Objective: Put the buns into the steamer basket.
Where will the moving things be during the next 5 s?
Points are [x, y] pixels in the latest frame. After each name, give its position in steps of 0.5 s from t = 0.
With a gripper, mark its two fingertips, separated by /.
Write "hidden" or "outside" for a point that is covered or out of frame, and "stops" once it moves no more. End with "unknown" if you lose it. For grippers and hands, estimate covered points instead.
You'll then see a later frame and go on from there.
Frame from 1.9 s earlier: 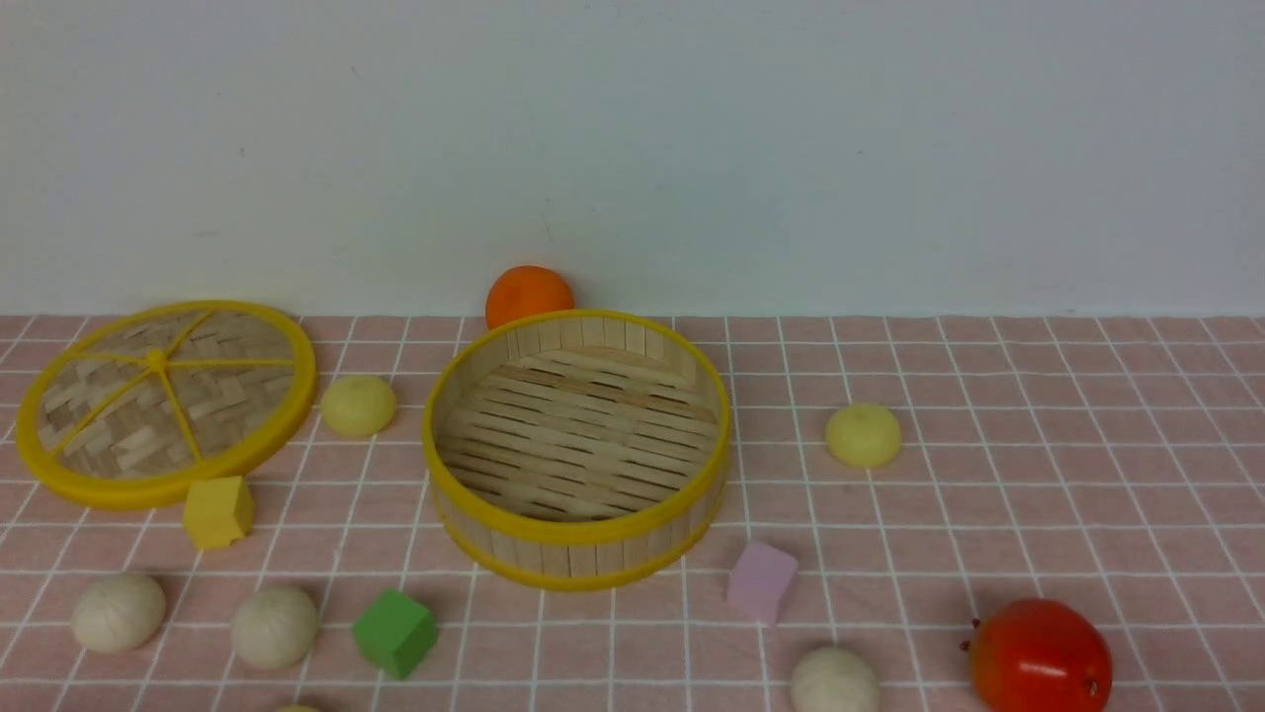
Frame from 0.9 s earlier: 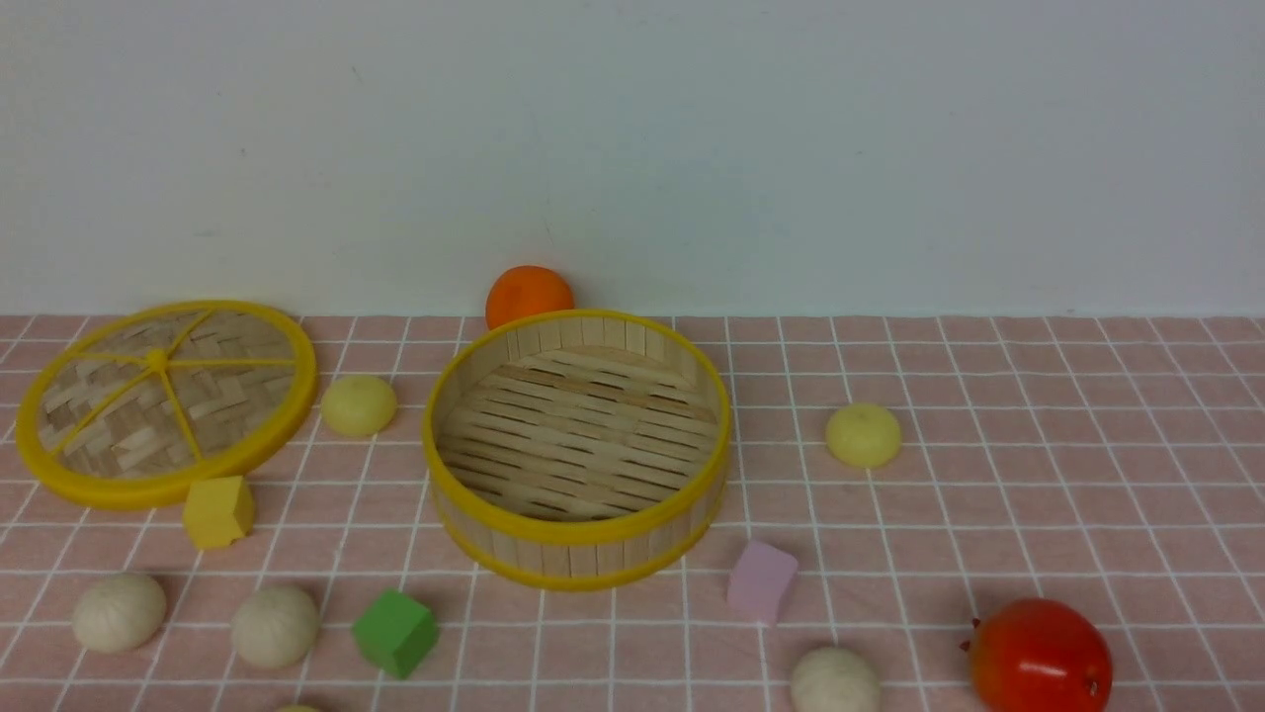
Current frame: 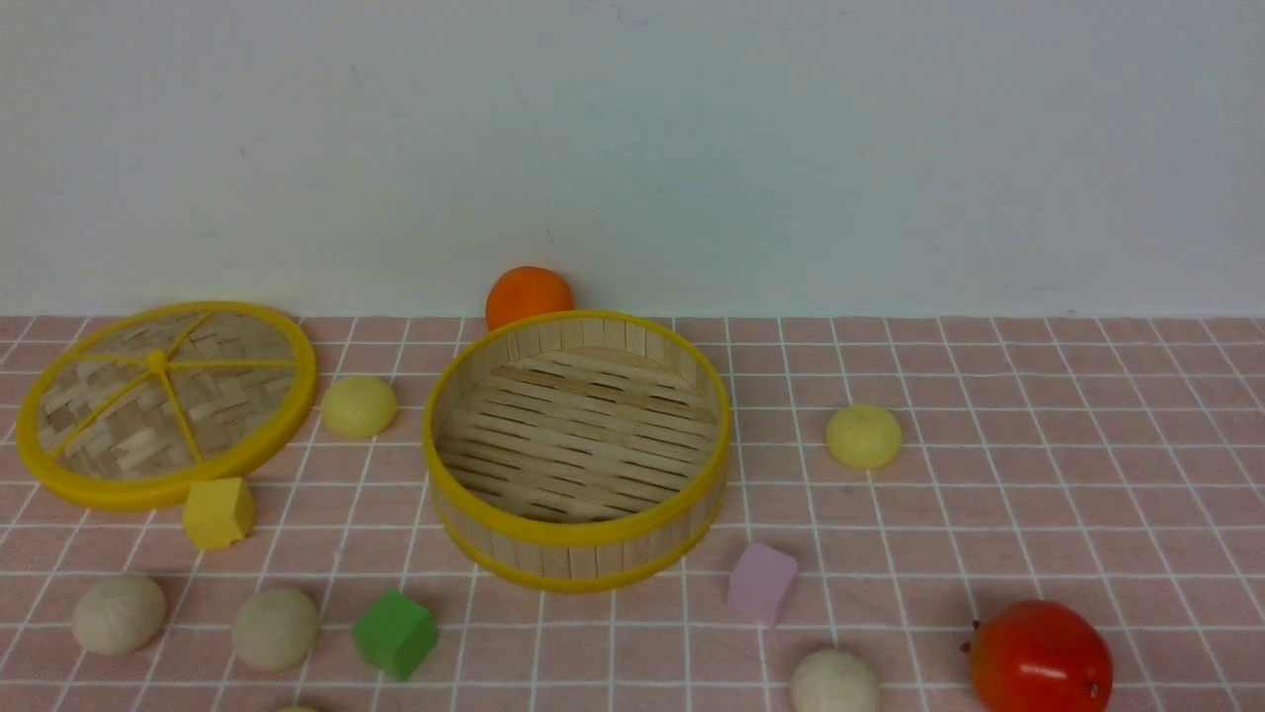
yellow bun: [297, 710] [297, 710] [297, 710] [297, 710] hidden hidden hidden hidden [344, 585] [474, 499] [530, 473]
robot's left gripper: outside outside [12, 600]/[67, 576] [209, 696]/[258, 686] outside outside outside outside [338, 567]/[341, 567] [521, 410]/[523, 410] [517, 454]/[554, 447]

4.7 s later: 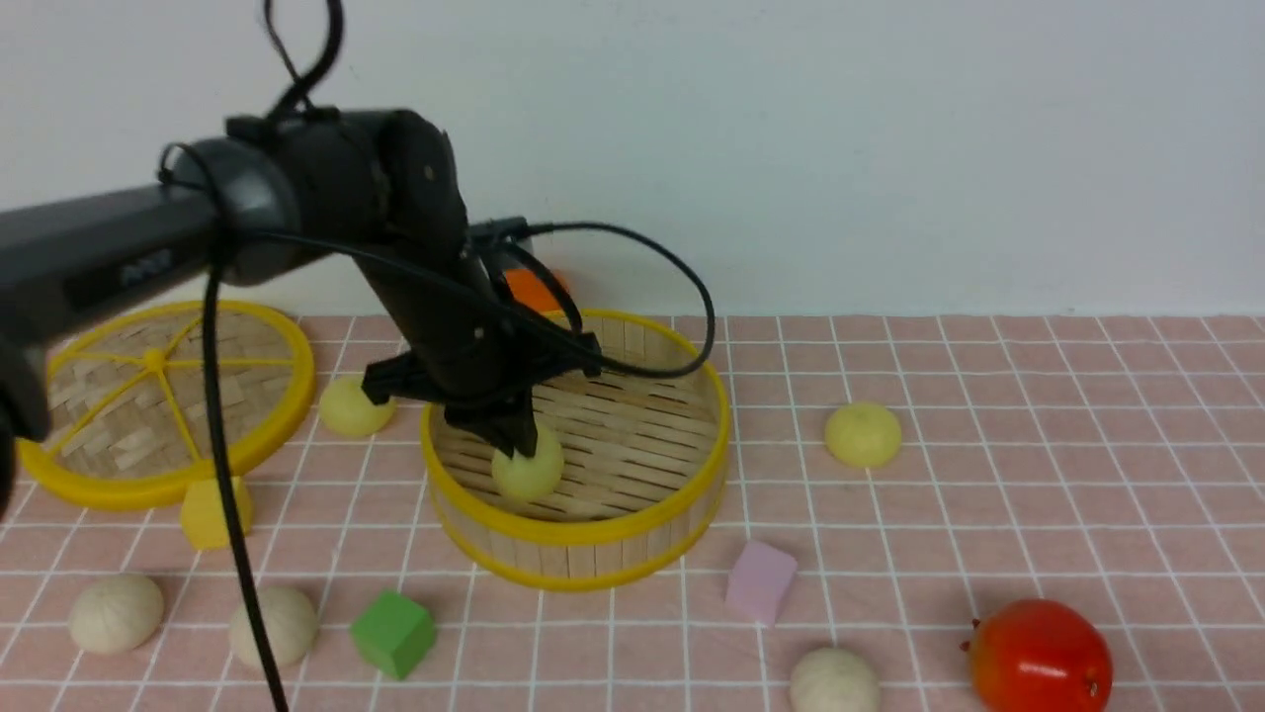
white bun: [275, 627] [275, 627] [275, 627] [275, 627] [275, 627] [497, 449] [603, 462] [620, 474] stops
robot's left gripper: [534, 434]/[537, 433] [457, 401]/[534, 391] [172, 534]/[241, 520] [243, 582]/[291, 571] [265, 599]/[277, 597] [462, 364]/[464, 364] [624, 439]/[626, 439] [545, 363]/[608, 361] [67, 529]/[110, 517] [43, 556]/[87, 540] [78, 591]/[122, 575]

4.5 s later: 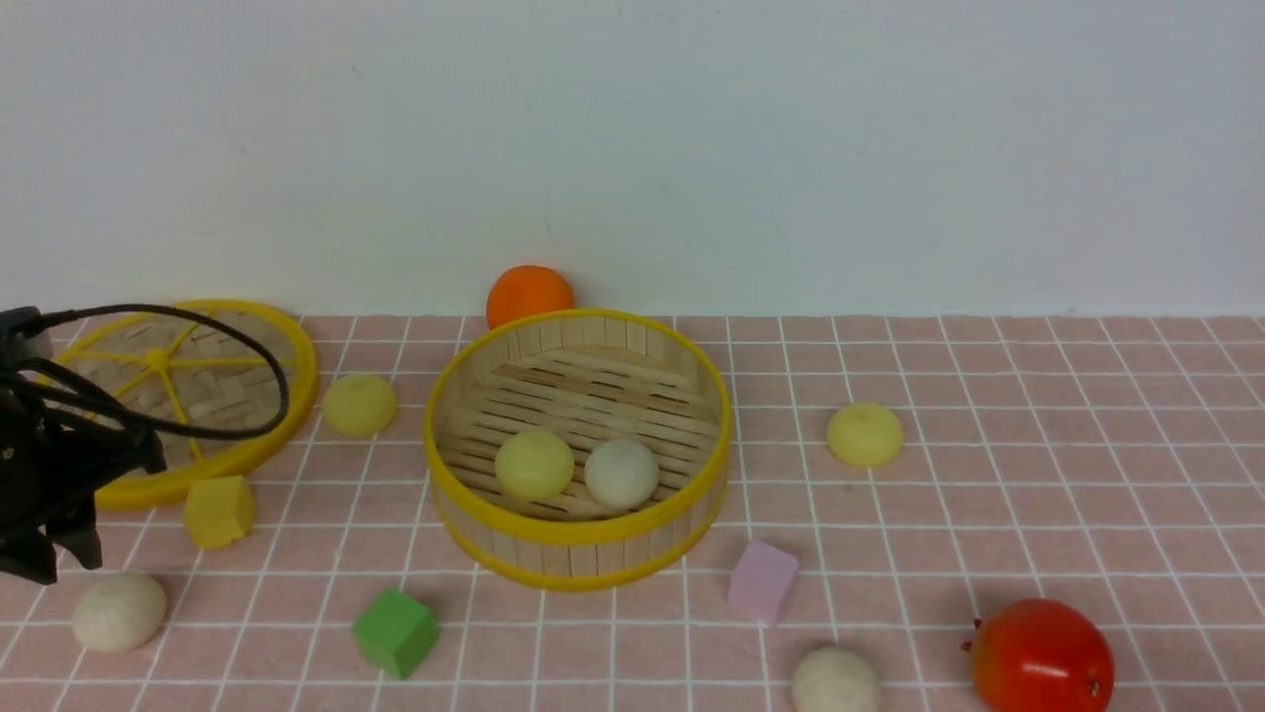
white bun: [119, 613] [122, 614] [139, 572] [280, 450] [471, 379] [486, 404] stops
yellow bun: [358, 405] [358, 405] [358, 405] [358, 405] [358, 405] [358, 405] [358, 405] [358, 405] [356, 407] [458, 349] [559, 291]
robot's left gripper: [43, 556]/[87, 540] [78, 591]/[122, 575] [108, 576]/[111, 575] [300, 334]/[302, 333] [478, 369]/[479, 368] [479, 380]/[497, 375] [317, 317]/[374, 305] [337, 357]/[375, 349] [346, 390]/[383, 383] [354, 366]/[355, 366] [559, 263]/[561, 262]

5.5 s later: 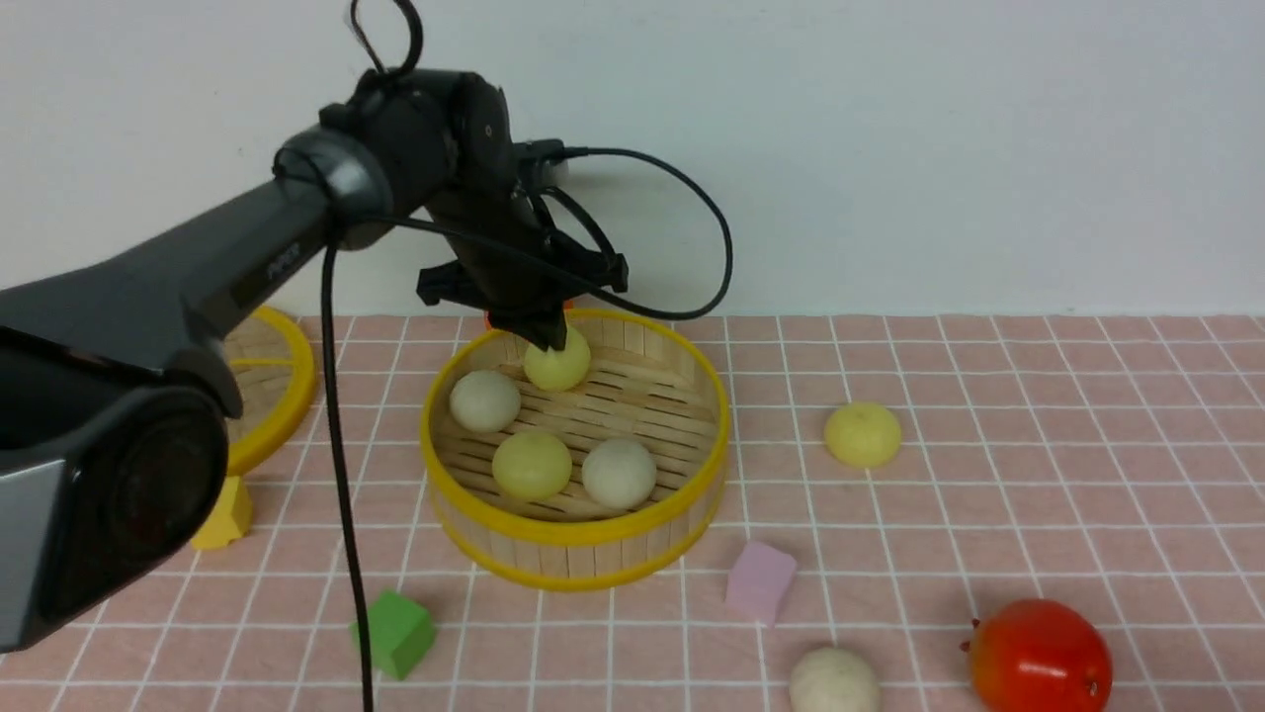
robot's left gripper: [562, 333]/[566, 332] [467, 215]/[534, 210] outside outside outside outside outside stops

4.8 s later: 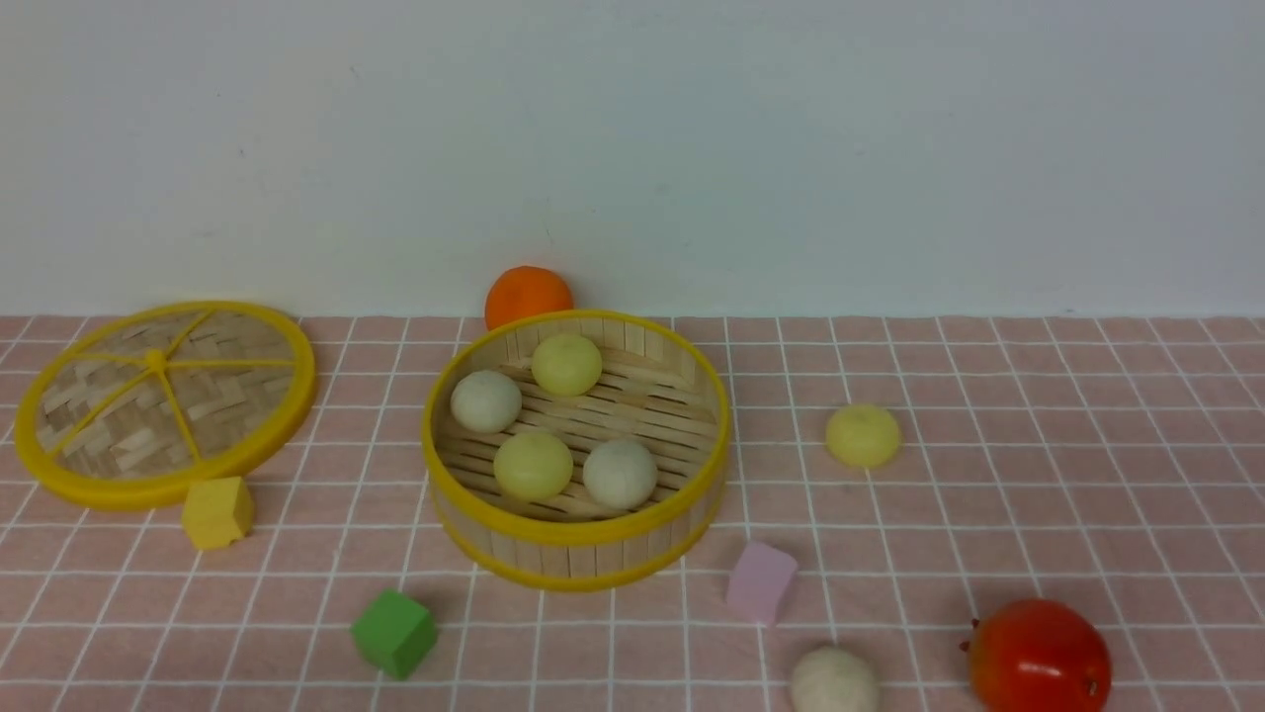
white bun: [834, 686] [834, 686] [834, 686] [813, 619] [779, 507] [703, 433] [669, 419] [673, 426] stops
robot's right gripper: outside [1036, 583]/[1073, 580] [814, 640]/[850, 626] [813, 688]/[850, 675] [826, 645]/[829, 644] [674, 354]/[677, 353] [667, 404]/[670, 403] [670, 413]/[679, 410] [767, 324]/[824, 304] [843, 394]/[877, 394] [851, 431]/[882, 429]

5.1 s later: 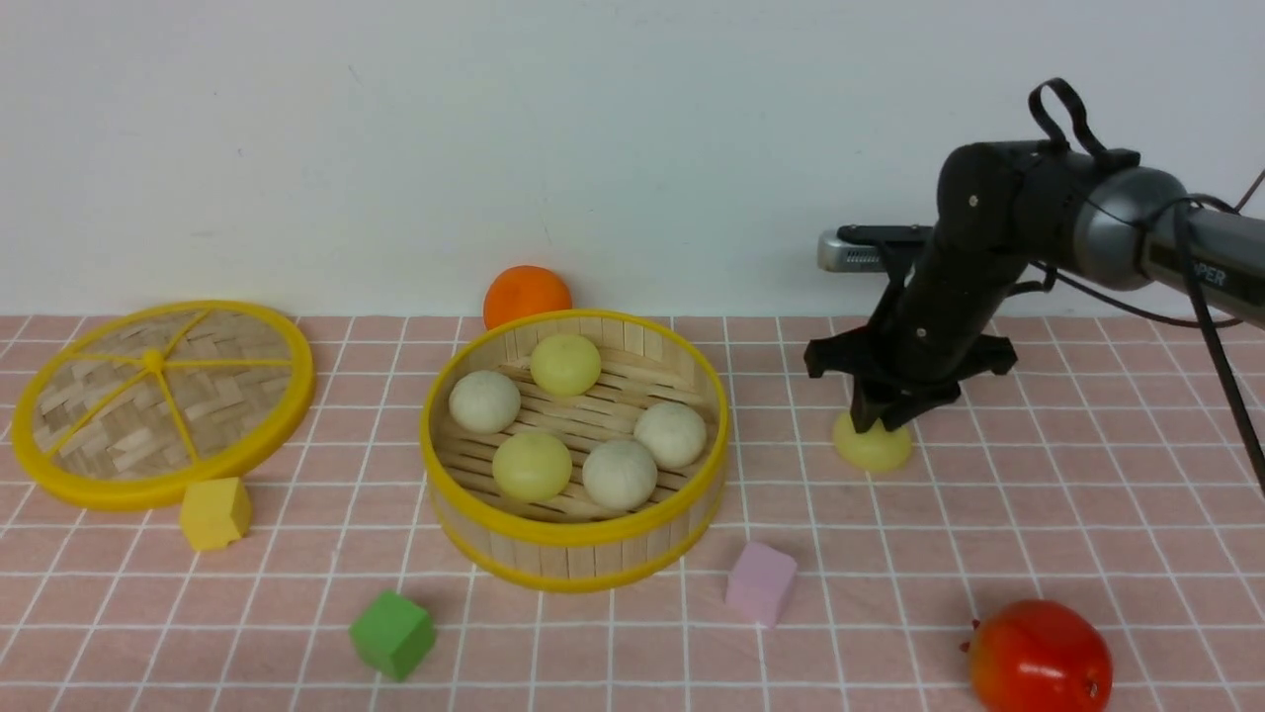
yellow bun: [872, 439] [832, 342] [758, 358] [683, 374] [638, 384] stops
robot's right gripper: [856, 430]/[883, 427] [827, 321]/[830, 321] [617, 325]/[620, 324] [639, 346]/[642, 346] [659, 286]/[712, 273] [915, 190]/[915, 190] [1070, 411]/[1070, 411] [1253, 390]/[1255, 389] outside outside outside

